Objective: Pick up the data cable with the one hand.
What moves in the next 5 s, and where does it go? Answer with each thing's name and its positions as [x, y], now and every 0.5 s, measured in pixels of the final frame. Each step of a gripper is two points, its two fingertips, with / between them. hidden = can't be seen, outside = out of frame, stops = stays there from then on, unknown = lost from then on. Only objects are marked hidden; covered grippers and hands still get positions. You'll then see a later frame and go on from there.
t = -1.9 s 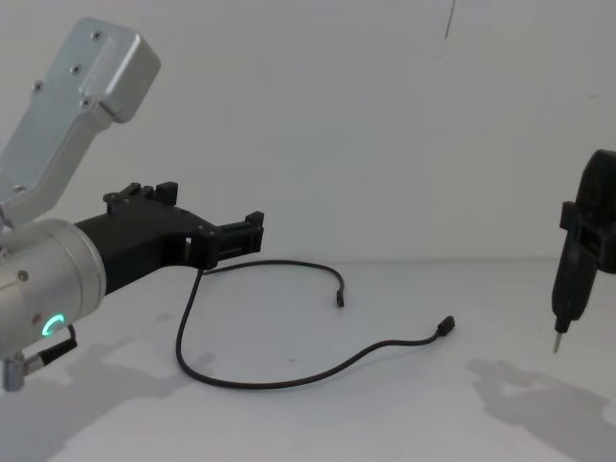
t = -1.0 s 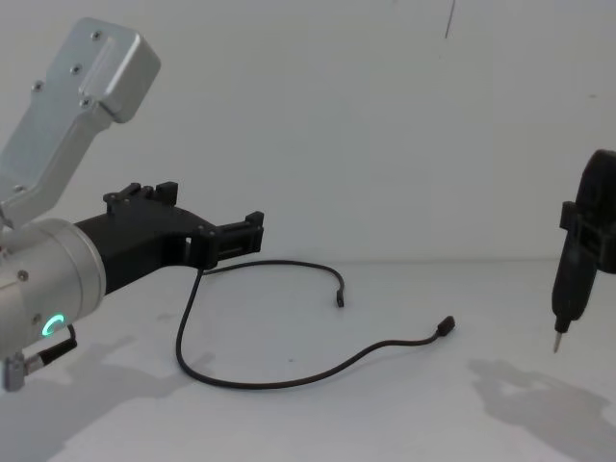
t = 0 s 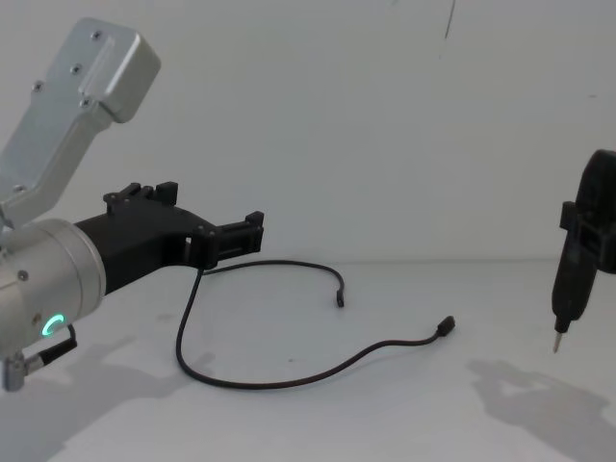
robot's left gripper: [181, 182]/[262, 215] [200, 186]/[276, 217] [226, 190]/[290, 217] [240, 213]/[295, 236] [255, 233]/[302, 257] [287, 243]/[326, 275] [294, 243]/[334, 276] [300, 246]/[348, 273] [307, 248]/[355, 277] [339, 253]/[381, 292] [347, 271]/[390, 310]

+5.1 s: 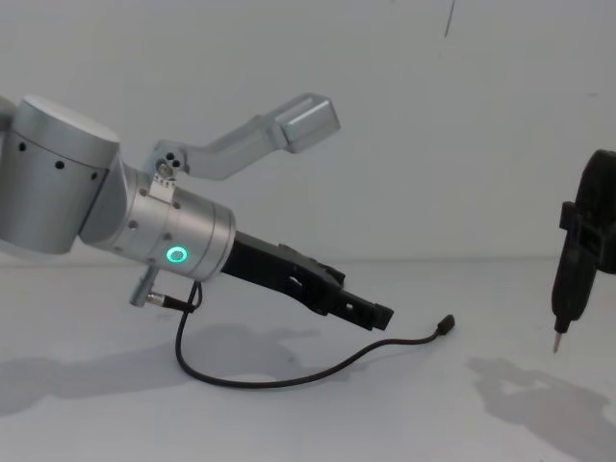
black data cable: [292, 335] [292, 335] [292, 335] [292, 335] [286, 332] [279, 329] [286, 321] [282, 305] [246, 293] [221, 300] [226, 314]
black voltage tester pen: [585, 241] [585, 241] [585, 241] [585, 241] [585, 241] [585, 241] [578, 217] [582, 177] [585, 151] [566, 135] [523, 141]
robot's left gripper: [348, 276]/[391, 314] [357, 294]/[403, 330] [358, 305]/[404, 342] [361, 314]/[400, 345] [370, 322]/[388, 336] [373, 327]/[377, 330] [384, 315]/[387, 318] [370, 281]/[372, 285] [301, 267]/[303, 271] [258, 281]/[259, 286] [269, 303]/[270, 309]
robot's right gripper: [573, 214]/[597, 211] [573, 214]/[597, 211] [573, 214]/[597, 211] [573, 214]/[597, 211] [573, 214]/[597, 211] [573, 214]/[597, 211] [567, 195]/[590, 192] [574, 146]/[595, 144] [581, 118]/[601, 119] [566, 97]/[585, 101] [509, 109]/[526, 114]

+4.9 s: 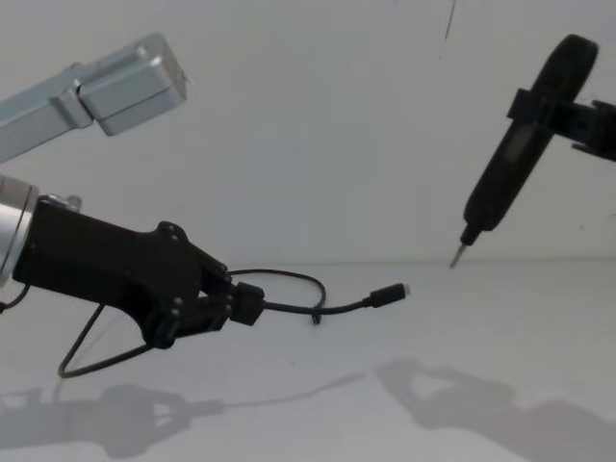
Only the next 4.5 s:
black data cable: [225, 313] [232, 319] [238, 326] [241, 328] stops
black voltage tester pen: [526, 140] [514, 144] [503, 149] [512, 164] [517, 181] [515, 186] [510, 185] [506, 184] [503, 183] [501, 182]
robot's left gripper: [265, 299]/[266, 305] [276, 313]/[277, 319] [280, 318]/[280, 324] stops
robot's right gripper: [522, 105]/[539, 111] [484, 117]/[502, 122] [486, 116]/[504, 120] [502, 132]/[520, 134] [507, 151]/[525, 153] [505, 155]/[523, 157] [502, 156]/[519, 158] [494, 154]/[512, 156] [490, 151]/[508, 154] [489, 151]/[506, 153]

